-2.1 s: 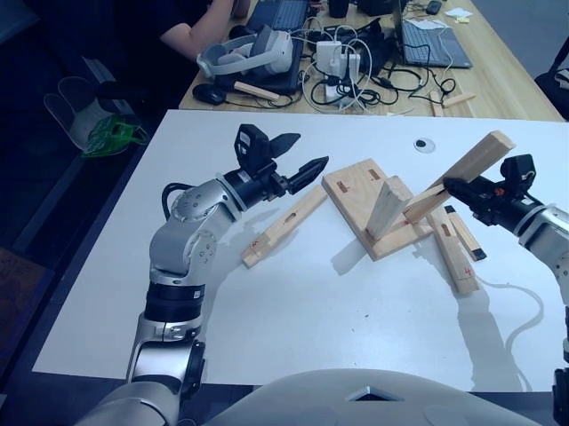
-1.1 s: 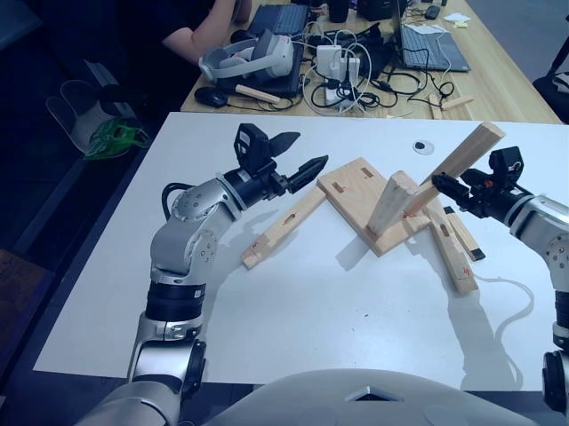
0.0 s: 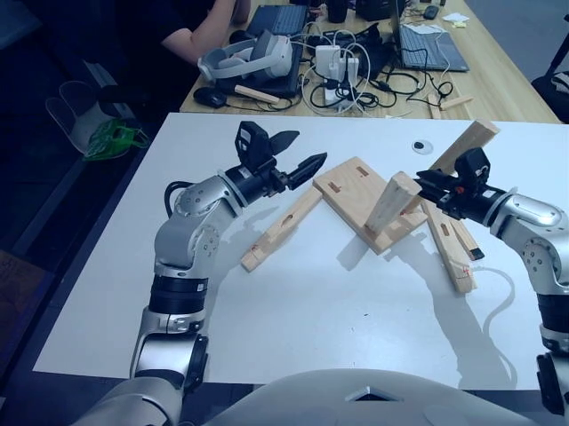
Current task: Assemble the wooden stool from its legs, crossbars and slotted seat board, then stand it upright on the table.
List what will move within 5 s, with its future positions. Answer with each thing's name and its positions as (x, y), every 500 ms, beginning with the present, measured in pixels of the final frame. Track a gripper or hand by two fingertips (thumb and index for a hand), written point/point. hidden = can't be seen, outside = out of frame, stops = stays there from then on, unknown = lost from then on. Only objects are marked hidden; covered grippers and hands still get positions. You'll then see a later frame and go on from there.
wooden stool seat with two legs and crossbar attached: (397, 187) (395, 184) (395, 182) (414, 185) (433, 197) (428, 199) (415, 191) (409, 187) stops
wooden leg marked 3: (282, 228) (282, 227) (283, 226) (277, 233) (271, 240) stops
wooden leg marked 4: (449, 241) (449, 241) (449, 241) (456, 240) (482, 233) (497, 231) (501, 235) (496, 233) (486, 228) stops
short wooden crossbar with black ends: (465, 233) (465, 233) (465, 233) (476, 233) (492, 226) (506, 223) (510, 225) (509, 226) (506, 226) (504, 225) (517, 191)
left gripper: (300, 132)/(327, 154) (251, 104)/(270, 106) (223, 85)/(238, 76) (225, 82)/(240, 73) (229, 82)/(243, 73) (230, 84)/(244, 75) (226, 85)/(241, 77) (227, 87)/(241, 78) (230, 89)/(243, 80) (232, 91)/(245, 82) (227, 82)/(241, 73)
right gripper: (414, 182)/(417, 172) (350, 121)/(355, 113) (310, 124)/(315, 117) (380, 162)/(385, 156) (441, 137)/(447, 129) (478, 142)/(482, 137) (540, 167)/(544, 166) (546, 201)/(557, 202) (513, 243)/(536, 244) (501, 244)/(520, 244) (510, 209)/(521, 208)

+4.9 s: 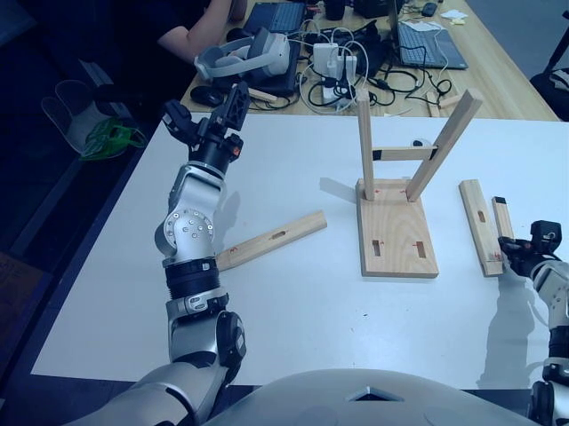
wooden stool seat with two legs and crossbar attached: (406, 187) (406, 187) (406, 187) (406, 187) (406, 187) (406, 187) (406, 187) (396, 185) (384, 178) stops
short wooden crossbar with black ends: (504, 225) (567, 55) (363, 31) (307, 65) (315, 64) (308, 64) (289, 60) (290, 65) (298, 124) (279, 180) (277, 193)
left gripper: (232, 91)/(245, 83) (205, 45)/(223, 33) (271, 0)/(301, 0) (287, 0)/(316, 0) (295, 13)/(314, 6) (287, 21)/(302, 13) (267, 22)/(281, 14) (274, 27)/(287, 20) (297, 88)/(307, 87) (288, 155)/(295, 158) (287, 169)/(293, 173)
right gripper: (499, 239)/(509, 238) (556, 89)/(567, 87) (380, 80)/(400, 61) (337, 108)/(357, 85) (341, 108)/(359, 86) (349, 148)/(365, 121) (411, 240)/(417, 225) (416, 251)/(418, 247) (409, 226)/(411, 222) (426, 229)/(428, 226) (420, 228)/(424, 225)

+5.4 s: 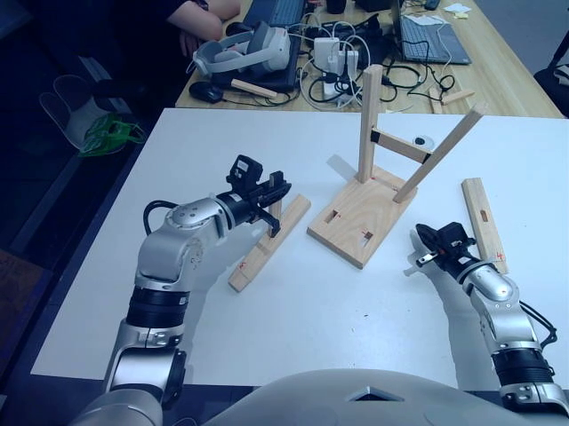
wooden leg marked 3: (269, 242) (274, 233) (290, 208) (301, 192) (301, 192) (301, 191) (301, 191) (301, 191) (302, 191) (309, 190) (313, 190)
short wooden crossbar with black ends: (276, 204) (279, 196) (291, 173) (302, 161) (304, 160) (302, 158) (302, 159) (303, 160) (309, 161) (335, 181) (347, 193)
left gripper: (285, 181)/(292, 185) (286, 173)/(293, 175) (293, 149)/(300, 150) (301, 138)/(309, 139) (302, 138)/(314, 141) (294, 135)/(319, 141) (299, 111)/(326, 120) (275, 78)/(304, 86) (260, 75)/(288, 82) (311, 152)/(331, 162) (317, 167)/(336, 176)
hand on the right: (181, 42)/(184, 55) (177, 40)/(179, 51) outside outside outside (187, 3)/(190, 13) outside outside outside (204, 1)/(209, 7) (209, 1)/(214, 8)

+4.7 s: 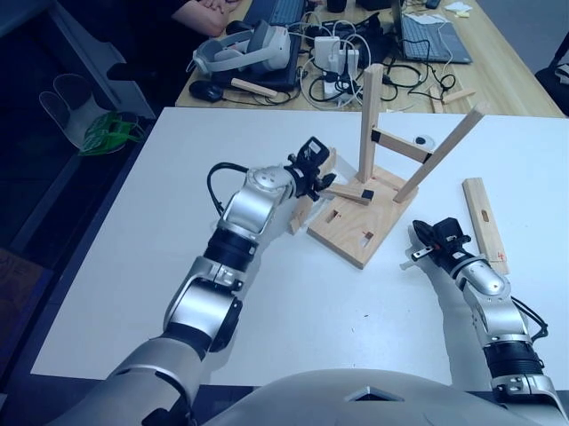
wooden leg marked 3: (314, 190) (313, 191) (313, 191) (315, 192) (300, 180) (278, 106) (297, 83) (316, 75) (325, 73) (323, 77) (318, 87)
short wooden crossbar with black ends: (347, 193) (347, 193) (347, 193) (348, 196) (333, 178) (308, 82) (323, 49) (338, 33) (338, 27) (325, 39) (311, 63)
left gripper: (317, 163)/(336, 175) (317, 170)/(335, 178) (316, 175)/(332, 179) (318, 178)/(326, 181) (302, 166)/(310, 170) (272, 88)/(280, 90) (286, 64)/(294, 62) (302, 53)/(310, 49) (311, 46)/(319, 41) (308, 41)/(316, 36) (302, 40)/(310, 34)
right gripper: (413, 223)/(416, 220) (411, 225)/(414, 222) (406, 225)/(410, 223) (403, 226)/(406, 224) (404, 226)/(407, 224) (408, 175)/(412, 172) (343, 137)/(353, 131) (314, 125)/(328, 121) (313, 127)/(328, 125) (314, 134)/(328, 131) (316, 148)/(330, 143)
hand on the right: (204, 1)/(209, 7) (212, 2)/(217, 9) (210, 1)/(213, 7) (210, 1)/(214, 6) (217, 2)/(223, 12) stops

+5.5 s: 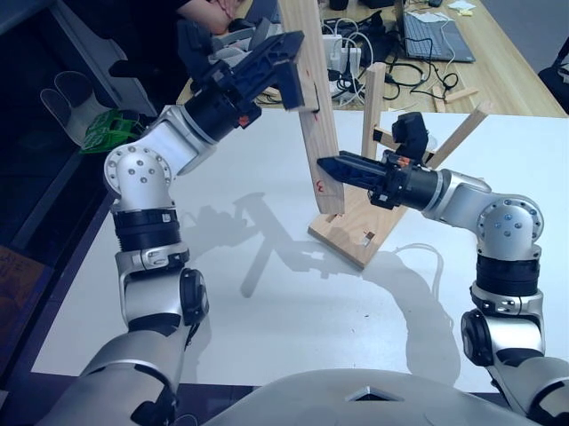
wooden leg marked 3: (314, 97) (315, 113) (316, 130) (317, 135) (310, 115) (279, 68) (280, 84) (280, 117) (281, 149) (287, 165) (300, 168)
short wooden crossbar with black ends: (298, 87) (301, 116) (305, 144) (312, 159) (320, 137) (316, 77) (322, 86) (323, 121) (323, 156) (329, 171) (342, 175)
left gripper: (295, 38)/(304, 33) (301, 60)/(309, 58) (306, 81)/(314, 83) (310, 90)/(318, 94) (301, 73)/(310, 74) (265, 36)/(274, 34) (265, 53)/(274, 52) (267, 88)/(277, 87) (270, 123)/(281, 123) (276, 141)/(288, 141) (290, 144)/(301, 144)
right gripper: (317, 162)/(333, 155) (323, 175)/(338, 167) (329, 189)/(344, 179) (335, 199)/(351, 185) (353, 218)/(370, 200) (413, 270)/(418, 258) (409, 221)/(412, 217) (440, 192)/(444, 190) (471, 163)/(475, 162) (477, 152)/(481, 151) (467, 154)/(471, 152)
hand on the left: outside outside outside (198, 68)/(202, 77) (187, 73)/(191, 81) (153, 88)/(158, 96) (150, 109)/(153, 118) (143, 114)/(144, 124) (135, 118)/(136, 131) (131, 120)/(130, 133) (137, 117)/(134, 129)
hand on the right: (219, 2)/(224, 12) (213, 14)/(219, 22) (207, 26)/(214, 32) (201, 35)/(209, 39) (196, 36)/(204, 42) outside (196, 45)/(207, 51) (195, 50)/(204, 56) (194, 55)/(202, 61) (191, 61)/(199, 67) outside

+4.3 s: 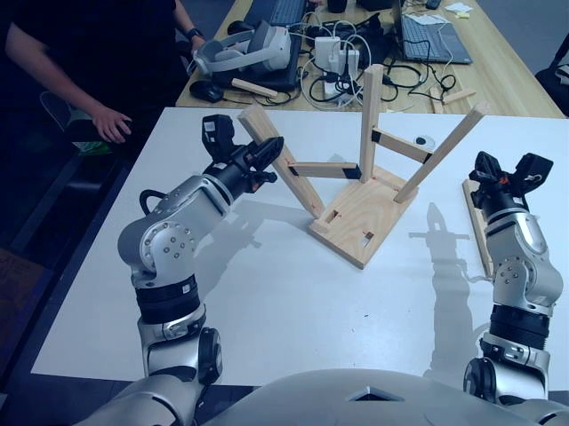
wooden stool seat with two legs and crossbar attached: (384, 178) (385, 177) (388, 175) (382, 171) (377, 163) (373, 157) stops
wooden leg marked 3: (283, 162) (294, 168) (307, 168) (310, 167) (312, 163) (312, 160) (313, 158) stops
short wooden crossbar with black ends: (325, 170) (336, 173) (349, 179) (352, 187) (353, 185) (354, 178) (354, 176) stops
left gripper: (273, 138)/(284, 138) (283, 144)/(294, 144) (298, 145)/(310, 145) (304, 145)/(318, 148) (303, 142)/(320, 144) (289, 130)/(310, 131) (260, 107)/(288, 109) (232, 85)/(266, 87) (232, 80)/(267, 85) (239, 85)/(272, 91) (240, 88)/(273, 94)
right gripper: (479, 153)/(484, 152) (472, 152)/(477, 151) (461, 156)/(466, 154) (461, 160)/(465, 158) (456, 162)/(460, 160) (456, 175)/(463, 175) (470, 209)/(485, 212) (484, 242)/(507, 249) (469, 248)/(509, 250) (473, 245)/(514, 247) (481, 244)/(519, 248)
hand on the left: (131, 120)/(131, 133) (133, 120)/(131, 132) (139, 116)/(135, 126) (134, 121)/(129, 129) (131, 121)/(126, 128) (133, 120)/(129, 128) (142, 122)/(140, 130) (151, 124)/(150, 132) (145, 120)/(144, 129) (133, 113)/(133, 122) (126, 108)/(126, 117)
hand on the right: (194, 57)/(201, 63) (188, 66)/(196, 71) outside (201, 51)/(210, 54) outside outside outside outside outside outside (196, 53)/(202, 59)

